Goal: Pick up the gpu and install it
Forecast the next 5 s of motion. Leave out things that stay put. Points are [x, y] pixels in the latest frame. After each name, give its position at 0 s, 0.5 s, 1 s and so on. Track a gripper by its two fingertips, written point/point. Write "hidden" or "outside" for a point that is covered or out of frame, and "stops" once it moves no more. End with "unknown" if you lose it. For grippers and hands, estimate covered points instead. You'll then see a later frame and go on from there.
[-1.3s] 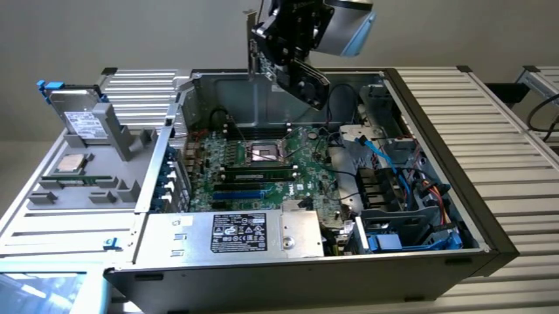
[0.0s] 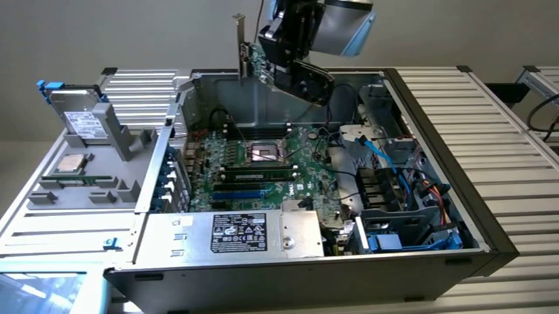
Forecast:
graphics card: [287, 74] [285, 73] [284, 74] [284, 75] [284, 77] [285, 80] [287, 82] [287, 84] [284, 86] [280, 88] [277, 90]
gripper: [292, 77]/[286, 83] [291, 77]/[286, 83] [290, 78]/[286, 84] [290, 79]/[287, 86] [290, 81]/[288, 87] [292, 82]/[291, 89] [294, 84]/[294, 91] [294, 85]/[294, 92] [291, 88]/[291, 95] [287, 90]/[287, 97] [284, 92]/[284, 99]

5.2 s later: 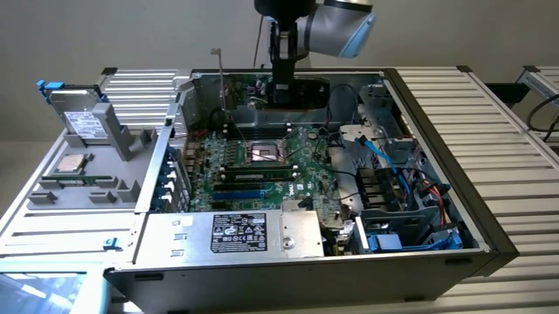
graphics card: [275, 91] [267, 93] [260, 96] [254, 98] [252, 100] [252, 101] [251, 107] [249, 113] [248, 118] [246, 124] [243, 130]
gripper: [282, 93]/[282, 100] [275, 96]/[275, 103] [267, 99]/[267, 106] [262, 101]/[261, 108] [261, 102]/[261, 108] [261, 103]/[261, 110] [261, 108]/[261, 115] [258, 115]/[258, 122] [256, 122]/[256, 129] [255, 128]/[255, 136] [252, 132]/[252, 140]

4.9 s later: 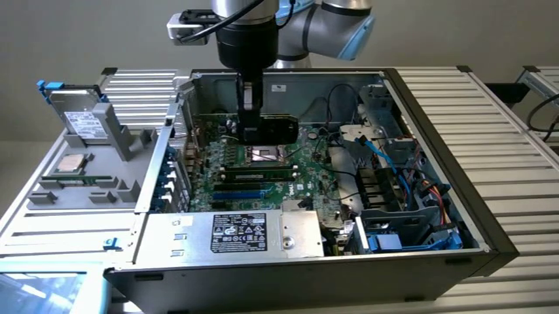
graphics card: [245, 128] [240, 133] [238, 136] [236, 138] [235, 142] [234, 148] [234, 154] [233, 159] [233, 164] [233, 167] [232, 172]
gripper: [253, 131]/[253, 139] [249, 135]/[249, 143] [247, 137]/[247, 145] [246, 139]/[246, 147] [243, 143]/[242, 151] [243, 148]/[243, 156] [243, 155]/[243, 163] [243, 161]/[243, 169] [244, 165]/[244, 173] [244, 169]/[243, 177] [243, 173]/[243, 181]

